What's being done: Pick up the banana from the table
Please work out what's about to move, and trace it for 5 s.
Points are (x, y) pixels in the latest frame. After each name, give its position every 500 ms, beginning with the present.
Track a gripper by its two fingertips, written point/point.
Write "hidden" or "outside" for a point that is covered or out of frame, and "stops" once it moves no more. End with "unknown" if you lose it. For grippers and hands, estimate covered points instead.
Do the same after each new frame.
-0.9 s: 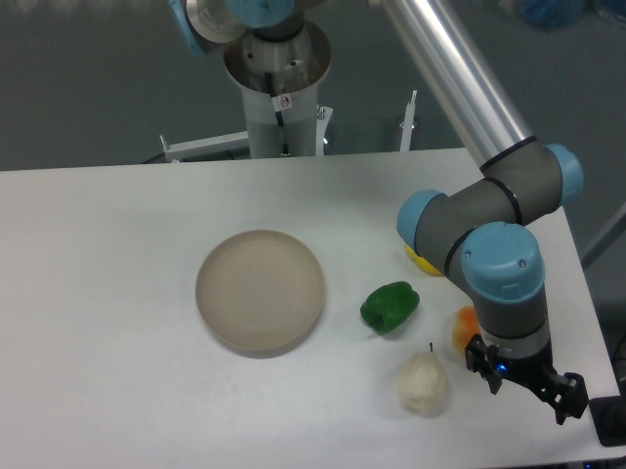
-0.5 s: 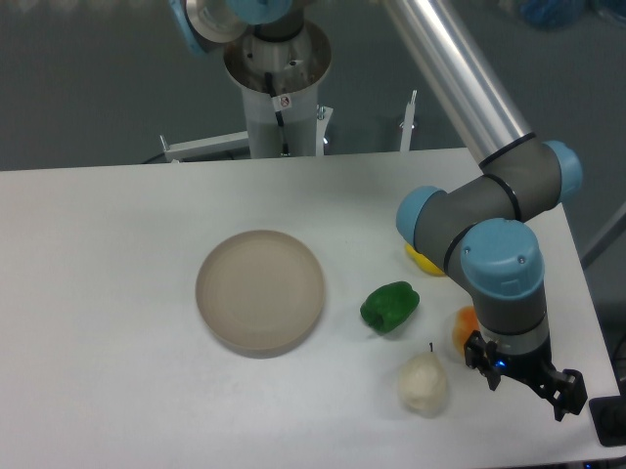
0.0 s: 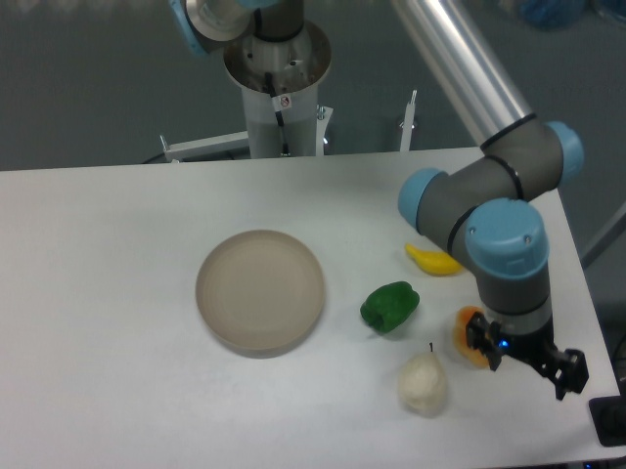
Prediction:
yellow banana: (457, 254) (457, 254) (457, 254) (457, 254) (457, 254) (457, 254) (457, 254) (457, 257) (467, 260) (477, 267) (479, 291)
gripper: (560, 395)/(499, 368) (559, 332)/(498, 307) (551, 268)/(501, 237) (521, 255)/(478, 223) (508, 259)/(467, 229) (495, 262)/(456, 233) (489, 263)/(457, 239) (485, 259)/(466, 245) (492, 257)/(475, 245) (510, 261)/(493, 250) (516, 291)/(498, 280)

